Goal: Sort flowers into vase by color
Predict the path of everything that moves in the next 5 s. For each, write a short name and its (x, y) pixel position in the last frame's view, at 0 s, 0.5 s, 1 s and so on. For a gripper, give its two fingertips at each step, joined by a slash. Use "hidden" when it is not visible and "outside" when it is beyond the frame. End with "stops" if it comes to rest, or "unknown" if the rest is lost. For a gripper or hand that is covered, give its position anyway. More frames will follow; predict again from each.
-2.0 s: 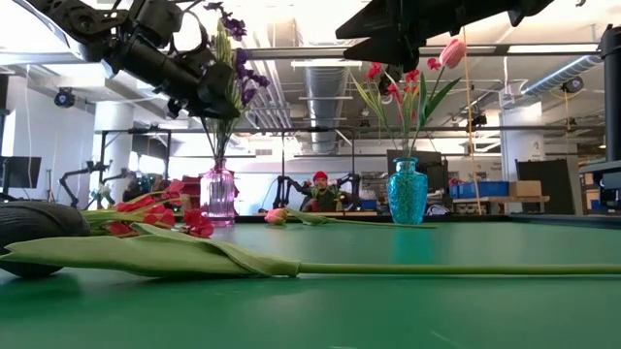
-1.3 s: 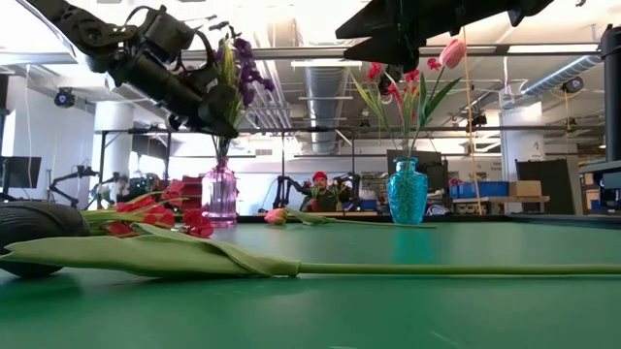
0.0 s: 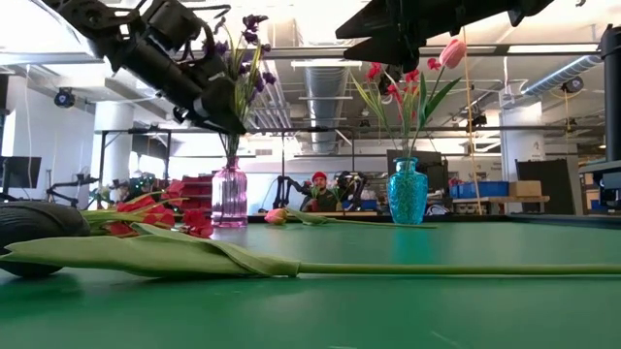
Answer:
robot's left gripper: (235, 133)/(244, 132) (231, 128)/(240, 127) (221, 124)/(229, 123) (219, 112)/(226, 107) (219, 101)/(225, 92) (209, 78)/(214, 61) (205, 60)/(205, 38) (188, 64)/(186, 42) (187, 77)/(186, 57) (188, 76)/(187, 57) (191, 75)/(191, 56)
robot's right gripper: (337, 37)/(344, 56) (337, 37)/(344, 56) (337, 39)/(345, 57) (337, 42)/(345, 59) (337, 44)/(346, 61) (340, 55)/(349, 70) (331, 112)/(343, 119) (313, 159)/(327, 160) (313, 193)/(327, 188) (317, 216)/(331, 209) (321, 228)/(335, 221)

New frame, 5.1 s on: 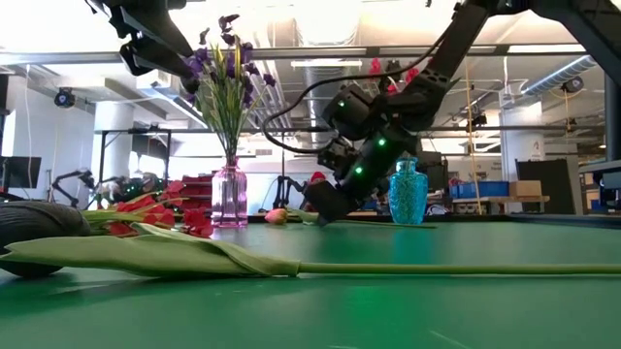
pink tulip: (320, 219) (320, 220) (318, 220) (315, 218) (327, 211) (340, 217) (352, 223) (366, 185) (380, 118) (395, 51) (407, 37)
robot's left gripper: (191, 75)/(191, 56) (193, 76)/(194, 59) (193, 76)/(194, 59) (193, 76)/(194, 59) (199, 70)/(200, 53) (200, 69)/(200, 52) (201, 69)/(201, 51) (205, 69)/(207, 50) (187, 0)/outside outside outside
robot's right gripper: (322, 227)/(336, 221) (319, 229)/(333, 224) (316, 230)/(323, 228) (325, 233)/(325, 233) (348, 210)/(348, 210) (361, 219)/(365, 217) (345, 220)/(353, 220) (355, 246)/(356, 246) (349, 156)/(350, 156) (372, 20)/(372, 20) (400, 14)/(400, 14)

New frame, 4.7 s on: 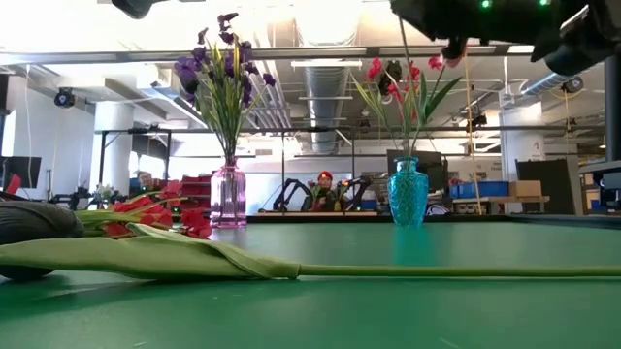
pink tulip: (401, 24) (410, 50) (413, 85) (402, 84) (400, 81) (398, 98) (396, 113) (392, 123) stops
robot's left gripper: outside outside (200, 2)/outside (200, 3)/outside (200, 3)/outside (200, 3)/outside (200, 4)/outside (200, 5)/outside (196, 18)/(193, 2) (95, 116)/(92, 80) outside
robot's right gripper: (391, 8)/(391, 8) (409, 29)/(409, 29) (413, 67)/(413, 67) (397, 62)/(397, 62) (397, 61)/(397, 61) (392, 75)/(392, 75) (389, 75)/(395, 76) (388, 69)/(402, 71) (393, 26)/(412, 32) outside outside

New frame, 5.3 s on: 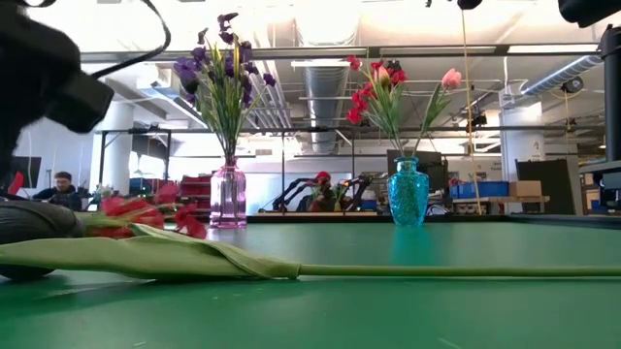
red flower bunch: (129, 217) (126, 217) (149, 164) (172, 111) (218, 63) (274, 43) (296, 54) (300, 59) (352, 55) (410, 50) (415, 52)
robot's left gripper: outside outside outside outside (236, 22)/(236, 22) (299, 3)/(299, 3) (324, 23)/(324, 23) (325, 25)/(326, 23) (301, 42)/(305, 27) (292, 40)/(290, 32) (292, 39)/(290, 32)
robot's right gripper: outside outside outside outside/(397, 4) (367, 43)/(370, 61) (325, 1)/(329, 29) outside/(314, 8) outside (335, 10)/(336, 12) (403, 31)/(404, 32) (413, 32)/(414, 33)

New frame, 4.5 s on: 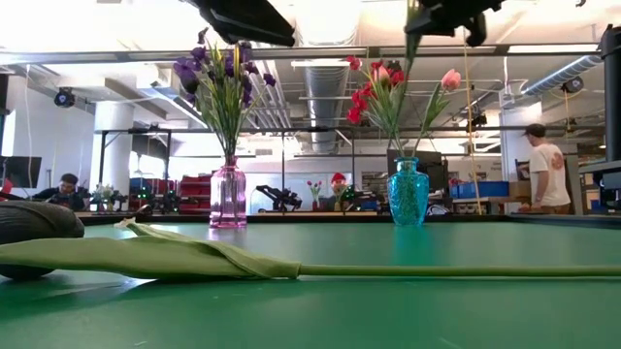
red flower bunch: (410, 50) (415, 52) (419, 53) (418, 55) (416, 58) (414, 60) (416, 75) (418, 90) (420, 99) stops
robot's left gripper: (292, 40)/(290, 32) (292, 39)/(290, 32) (285, 50)/(282, 45) (284, 51)/(281, 47) (284, 52)/(281, 47) (284, 52)/(281, 47) (284, 53)/(281, 47) (283, 53)/(280, 48) (282, 57)/(279, 52) (280, 61)/(279, 54) (248, 57)/(246, 41)
robot's right gripper: (403, 31)/(404, 32) (413, 32)/(414, 33) (413, 37)/(414, 37) (406, 53)/(407, 54) (403, 55)/(408, 56) (401, 58)/(412, 61) (398, 60)/(417, 65) (397, 58)/(425, 65) (405, 51)/(432, 60) (415, 35)/(442, 47) outside/(426, 8)

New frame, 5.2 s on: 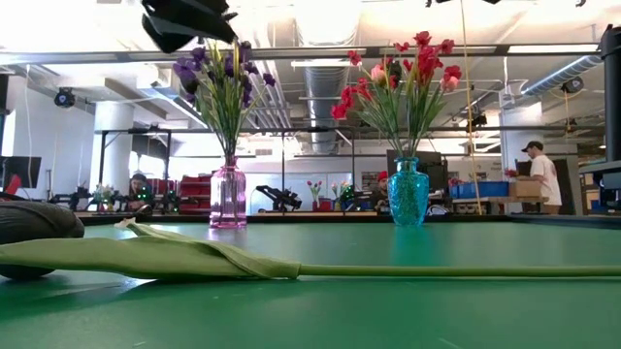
black tulip: (194, 257) (194, 257) (194, 257) (194, 257) (194, 257) (196, 255) (268, 181) (429, 80) (485, 38) (469, 33) (456, 29)
robot's left gripper: (232, 34)/(227, 13) (204, 11)/outside outside (137, 12)/outside outside (154, 1)/outside (166, 3)/outside outside outside outside outside
robot's right gripper: outside/(434, 1) outside outside/(500, 10) (369, 118)/(358, 159) (268, 217)/(286, 222) (265, 276)/(267, 274) (366, 181)/(366, 181) (412, 23)/(412, 23) outside outside outside

